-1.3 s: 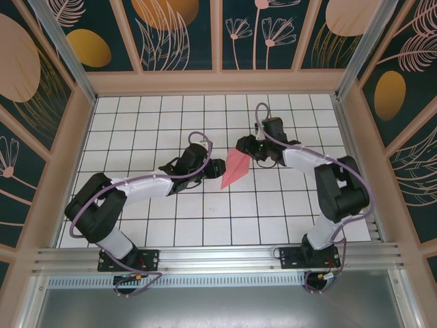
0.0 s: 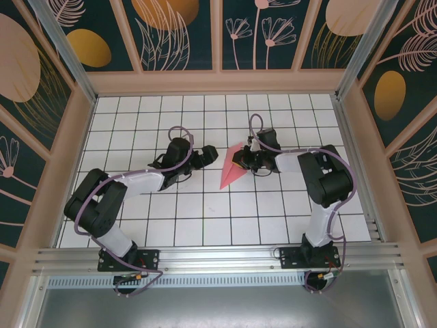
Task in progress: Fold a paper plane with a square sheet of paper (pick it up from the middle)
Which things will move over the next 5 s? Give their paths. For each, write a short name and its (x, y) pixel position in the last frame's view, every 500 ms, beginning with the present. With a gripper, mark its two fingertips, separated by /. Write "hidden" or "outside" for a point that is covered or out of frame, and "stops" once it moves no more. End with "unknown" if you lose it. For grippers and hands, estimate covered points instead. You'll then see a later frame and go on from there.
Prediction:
pink folded paper: (234, 163) (229, 157) (224, 151) (220, 145) (219, 141) (214, 137) hidden (210, 159) (208, 159) (208, 160) (212, 166)
robot's left gripper: (198, 161)/(215, 153) (204, 165)/(215, 157) (212, 159)/(218, 152) (213, 156)/(217, 150) (215, 151)/(215, 149) (204, 147)/(205, 146) (185, 153)/(188, 153) (202, 161)/(213, 161) (172, 152)/(192, 145) (158, 161)/(178, 151) (159, 160)/(179, 150)
robot's right gripper: (232, 160)/(233, 161) (226, 148)/(226, 148) (223, 142)/(223, 142) (221, 140)/(221, 141) (219, 136)/(220, 137) (234, 132)/(242, 138) (245, 139)/(258, 146) (250, 143)/(264, 151) (214, 159)/(224, 162) (199, 164)/(206, 166) (206, 177)/(213, 175)

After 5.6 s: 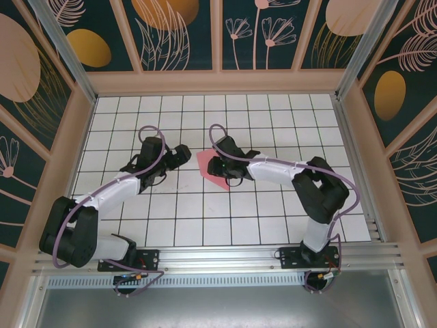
robot's left gripper: (168, 162)/(186, 152) (182, 166)/(196, 156) (196, 176)/(206, 168) (203, 174)/(212, 166) (204, 174)/(213, 166) (207, 171)/(211, 167) (211, 169)/(211, 169) (212, 168)/(212, 167) stops
robot's right gripper: (212, 169)/(219, 170) (218, 171)/(225, 174) (221, 171)/(226, 174) (221, 171)/(226, 174) (221, 171)/(226, 174) (221, 172)/(227, 174) (224, 170)/(233, 171) (217, 176)/(226, 170) (218, 178)/(225, 170) (218, 179)/(224, 171) (221, 173)/(222, 172)

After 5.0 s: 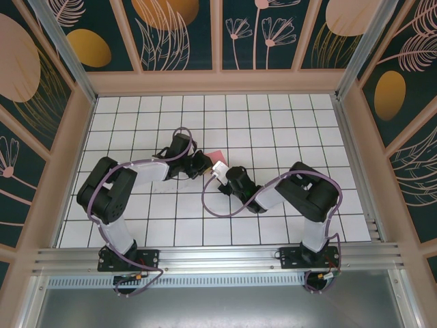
pink folded paper: (217, 166) (212, 167) (210, 172) stops
robot's left gripper: (211, 166)/(212, 165) (193, 153)/(199, 147) (192, 166)/(197, 162) (197, 167)/(200, 164) (203, 170)/(205, 168) (205, 174)/(207, 172) (207, 173)/(208, 171) (207, 174)/(208, 173) (207, 174)/(207, 174) (207, 174)/(207, 174) (211, 171)/(213, 170)
robot's right gripper: (221, 173)/(222, 172) (217, 172)/(218, 172) (213, 174)/(213, 174) (211, 178)/(211, 177) (213, 177)/(213, 177) (213, 177)/(213, 177) (212, 177)/(213, 177) (212, 177)/(213, 177) (213, 179)/(215, 179) (216, 182)/(217, 182) (217, 183)/(217, 183)

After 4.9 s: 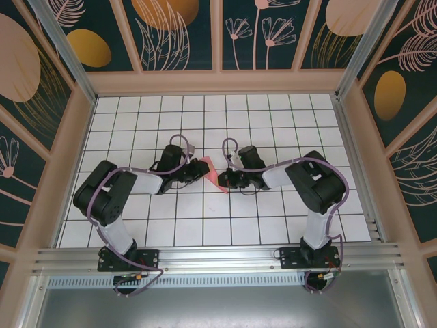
robot's right gripper: (217, 182)/(217, 182) (217, 183)/(217, 183) (216, 182)/(218, 183) (219, 185)/(220, 186) (220, 186)/(222, 187) (222, 189)/(223, 189) (224, 191)/(225, 191) (224, 191)/(226, 192) (226, 190)/(228, 191) (215, 181)/(216, 181) (217, 186)/(218, 186)

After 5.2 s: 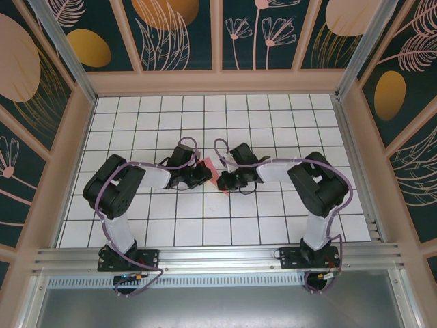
robot's left gripper: (211, 177)/(211, 177) (211, 177)/(211, 177) (211, 175)/(211, 175) (211, 174)/(211, 174) (211, 176)/(212, 176) (214, 178)/(215, 177) (210, 175)/(212, 174) (205, 165)/(208, 164) (214, 169)/(216, 168) (210, 172)/(212, 171) (207, 170)/(209, 169)
robot's right gripper: (219, 187)/(219, 187) (227, 194)/(227, 194) (224, 184)/(224, 184) (220, 185)/(220, 185) stops

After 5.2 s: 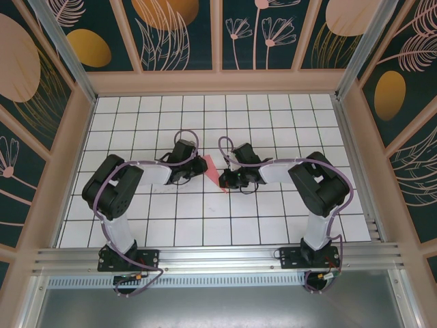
pink folded paper: (210, 169) (209, 169) (209, 168) (208, 167) (209, 165) (210, 166) (210, 166) (210, 167) (210, 167) (219, 156) (234, 139)
robot's left gripper: (202, 167)/(205, 166) (197, 163)/(200, 162) (189, 157)/(192, 156) (175, 149)/(180, 147) (176, 148)/(185, 144) (199, 161)/(214, 156) (199, 165)/(213, 162) (194, 171)/(202, 168) (199, 168)/(202, 167) (211, 148)/(212, 148) (225, 148)/(225, 148)
robot's right gripper: (221, 187)/(221, 187) (221, 186)/(221, 186) (220, 186)/(221, 186) (218, 183)/(220, 183) (228, 149)/(239, 151) (248, 150)/(262, 155) (248, 150)/(262, 155) (247, 154)/(260, 158) (247, 154)/(259, 159) (246, 146)/(259, 151) (253, 150)/(263, 155)

